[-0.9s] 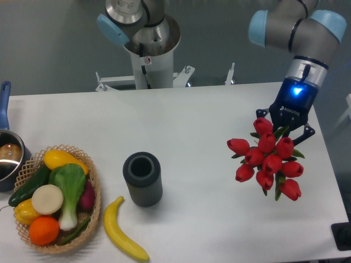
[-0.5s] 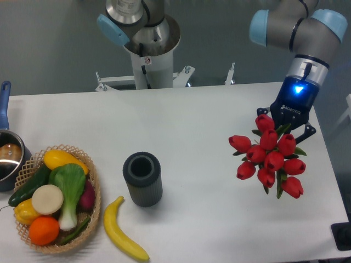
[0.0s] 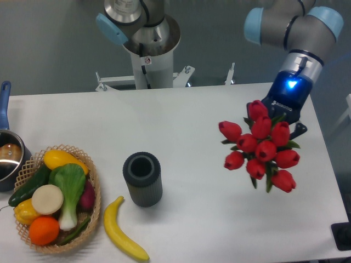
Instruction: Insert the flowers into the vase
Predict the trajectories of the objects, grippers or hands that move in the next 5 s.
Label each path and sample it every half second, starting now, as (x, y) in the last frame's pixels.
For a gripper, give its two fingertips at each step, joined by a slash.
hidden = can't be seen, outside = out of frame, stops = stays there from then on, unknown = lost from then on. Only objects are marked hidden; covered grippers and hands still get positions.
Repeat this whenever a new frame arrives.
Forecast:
red tulip bouquet: (261, 146) (188, 131) (142, 128) (116, 126) (116, 129) (122, 137) (129, 144) (134, 150) (138, 155) (139, 159) (138, 161)
gripper: (263, 156)/(254, 151) (200, 158)/(192, 152) (147, 153)/(141, 146) (129, 154)/(123, 146) (126, 154)/(120, 147) (131, 158)/(126, 151) (137, 165)/(132, 158) (142, 168)/(137, 161) (144, 170)/(139, 163) (145, 174)/(140, 167) (153, 177)/(141, 162)

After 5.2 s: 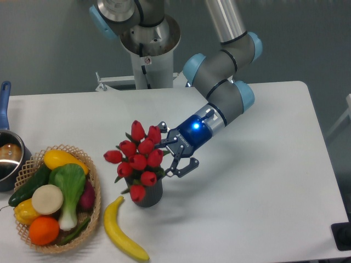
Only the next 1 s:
gripper: (159, 178)/(142, 158) (177, 171)/(153, 146) (251, 133)/(221, 120)

